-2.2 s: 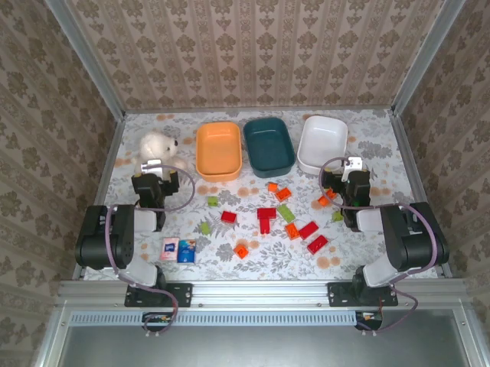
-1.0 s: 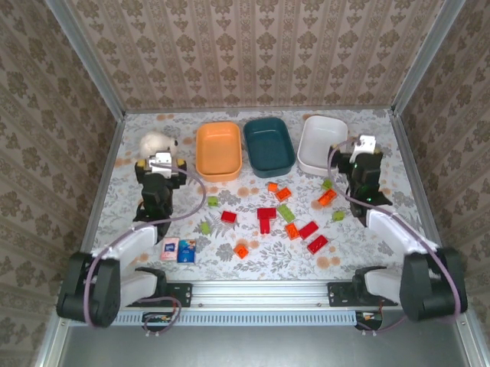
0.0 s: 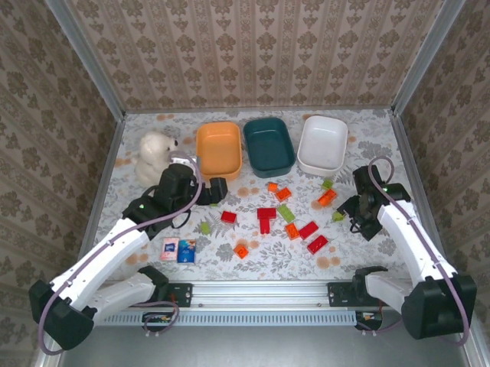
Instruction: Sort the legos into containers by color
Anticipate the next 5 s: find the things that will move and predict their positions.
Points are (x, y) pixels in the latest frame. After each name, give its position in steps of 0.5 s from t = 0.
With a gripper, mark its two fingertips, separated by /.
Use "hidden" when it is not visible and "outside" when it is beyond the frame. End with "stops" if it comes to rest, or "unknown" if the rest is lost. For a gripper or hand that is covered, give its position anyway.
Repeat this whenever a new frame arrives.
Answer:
small green lego brick: (338, 216) (338, 216) hidden hidden hidden (320, 144) hidden hidden (319, 148) stops
short red lego brick: (228, 217) (228, 217) (228, 217) (228, 217) (228, 217) (228, 217) (228, 217) (228, 217) (228, 217) (228, 210) (225, 171)
robot's left gripper: (194, 184)/(221, 183) (209, 189)/(235, 191) (213, 191)/(239, 193) (212, 190)/(239, 192) (211, 183)/(238, 182) (209, 192)/(234, 189) (208, 210)/(233, 209) (216, 214)/(240, 217) (220, 216)/(238, 220) (223, 216)/(235, 218) (218, 167)/(230, 167)
robot's right gripper: (345, 215)/(361, 231) (338, 209)/(347, 226) (335, 213)/(340, 223) (339, 190)/(342, 194) (319, 144)/(323, 147) (318, 143)/(325, 148) (304, 130)/(322, 139) (300, 181)/(319, 188) (294, 183)/(310, 190) (293, 184)/(309, 191) (281, 167)/(294, 174)

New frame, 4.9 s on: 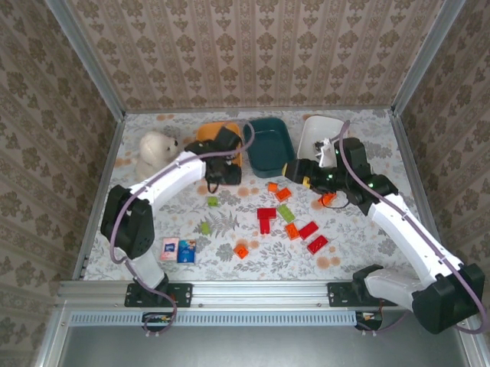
short red lego brick: (228, 180) (221, 154) (225, 158) stops
long orange lego brick: (327, 197) (327, 197) (327, 197) (327, 197) (326, 197) (322, 194) (318, 192) (281, 162) (274, 156) stops
robot's left gripper: (222, 180)/(234, 180) (213, 152)/(224, 150) (214, 156)/(230, 153) (201, 123)/(219, 117) (210, 190)/(229, 187) (207, 194)/(226, 190) (206, 194)/(225, 190) (189, 198)/(209, 191) (174, 208)/(193, 199) (191, 213)/(209, 207) (236, 221)/(257, 223)
robot's right gripper: (283, 172)/(297, 179) (280, 153)/(294, 162) (284, 152)/(299, 161) (292, 165)/(308, 170) (317, 190)/(336, 198) (321, 192)/(335, 202) (324, 196)/(328, 198) (270, 147)/(277, 148) (268, 152)/(280, 154) (267, 142)/(282, 144) (299, 189)/(316, 193)

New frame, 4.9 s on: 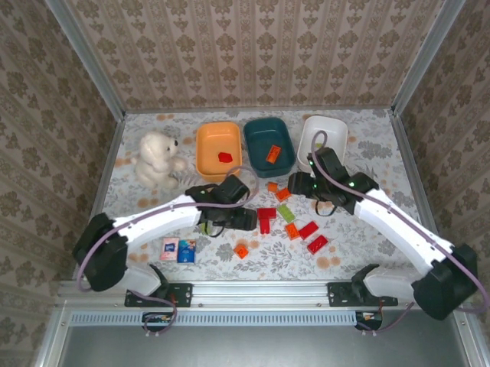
narrow red lego brick: (265, 226) hidden hidden hidden (225, 165) (227, 166) (231, 168) stops
robot's left gripper: (230, 220)/(250, 223) (252, 228)/(273, 232) (259, 228)/(267, 230) (236, 195)/(244, 195) (216, 164)/(223, 163) (225, 169)/(234, 168) (222, 164)/(238, 161) (210, 166)/(227, 161) (207, 166)/(224, 162) (206, 176)/(223, 171) (207, 185)/(223, 179)
robot's right gripper: (292, 183)/(309, 187) (316, 198)/(333, 203) (318, 202)/(336, 207) (303, 199)/(320, 203) (296, 194)/(313, 199) (301, 191)/(318, 198) (317, 191)/(337, 201) (315, 180)/(333, 188) (321, 181)/(332, 186) (324, 178)/(331, 181) (313, 148)/(320, 151)

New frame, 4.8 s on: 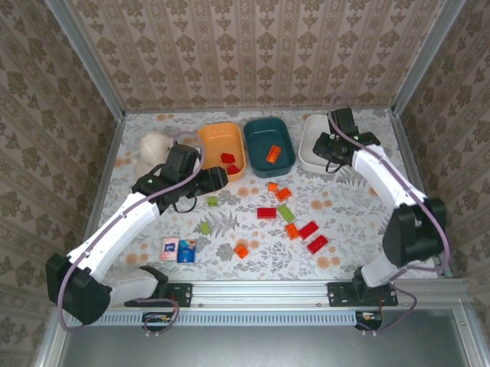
square orange lego brick: (241, 251) (241, 251) (241, 251) (241, 251) (242, 246) (242, 239) (245, 213) hidden hidden (269, 168) (269, 168)
robot's left gripper: (207, 183)/(224, 178) (209, 190)/(226, 186) (224, 233)/(242, 240) (225, 239)/(249, 237) (231, 256)/(252, 241) (236, 257)/(244, 251) (242, 216)/(249, 212) (260, 154)/(267, 153) (262, 168)/(270, 168) (260, 157)/(275, 156) (199, 177)/(214, 170)
robot's right gripper: (320, 149)/(328, 153) (308, 155)/(314, 158) (302, 152)/(316, 158) (295, 155)/(311, 160) (300, 183)/(317, 186) (300, 185)/(317, 189) (302, 179)/(319, 183) (304, 171)/(321, 177) (307, 172)/(324, 178) (302, 173)/(320, 178) (274, 197)/(292, 195)

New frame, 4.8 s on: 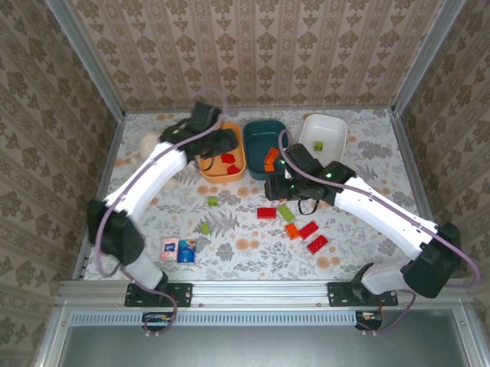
long green lego brick: (286, 213) (286, 213) (286, 213) (288, 213) (294, 204) (300, 188) (304, 170) (308, 153) (309, 149) stops
robot's left gripper: (218, 149)/(234, 143) (192, 206)/(207, 198) (194, 207)/(208, 199) (195, 208)/(210, 200) (199, 207)/(213, 200) (228, 198)/(243, 194) (229, 194)/(244, 190) (227, 195)/(242, 191) (244, 203)/(268, 205) (247, 212)/(274, 214) (252, 215)/(277, 216)
robot's right gripper: (271, 190)/(290, 188) (283, 212)/(296, 209) (284, 218)/(298, 214) (283, 217)/(294, 214) (287, 215)/(294, 213) (308, 157)/(315, 158) (308, 143)/(315, 145) (304, 143)/(317, 147) (298, 147)/(315, 152) (315, 190)/(335, 196) (316, 195)/(336, 202)

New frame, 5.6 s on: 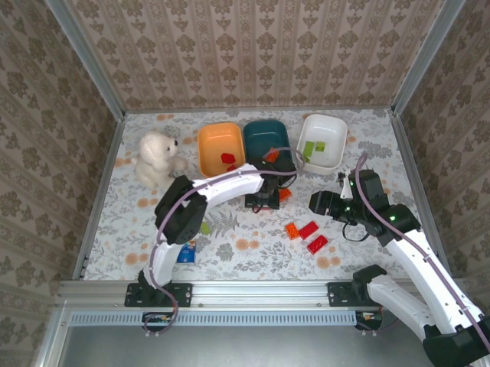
long red lego brick: (264, 206) hidden hidden (217, 164) (214, 167) stops
medium orange lego brick: (292, 231) (292, 231) (292, 231) (292, 231) (292, 231) (292, 231) (292, 231) (289, 219) (278, 168) (280, 166) (282, 163)
robot's left gripper: (253, 205)/(268, 206) (218, 161)/(234, 161) (215, 155)/(228, 161) (207, 157)/(221, 166) (205, 156)/(224, 167) (204, 161)/(230, 164) (200, 199)/(225, 196) (201, 198)/(226, 195) (206, 194)/(230, 191) (203, 193)/(228, 188) (202, 192)/(226, 187)
robot's right gripper: (312, 202)/(329, 207) (302, 200)/(320, 204) (297, 198)/(315, 202) (295, 196)/(313, 200) (290, 195)/(309, 199) (281, 218)/(298, 215) (282, 230)/(297, 224) (286, 228)/(293, 225) (273, 153)/(281, 152) (276, 151)/(284, 150) (275, 158)/(288, 156)

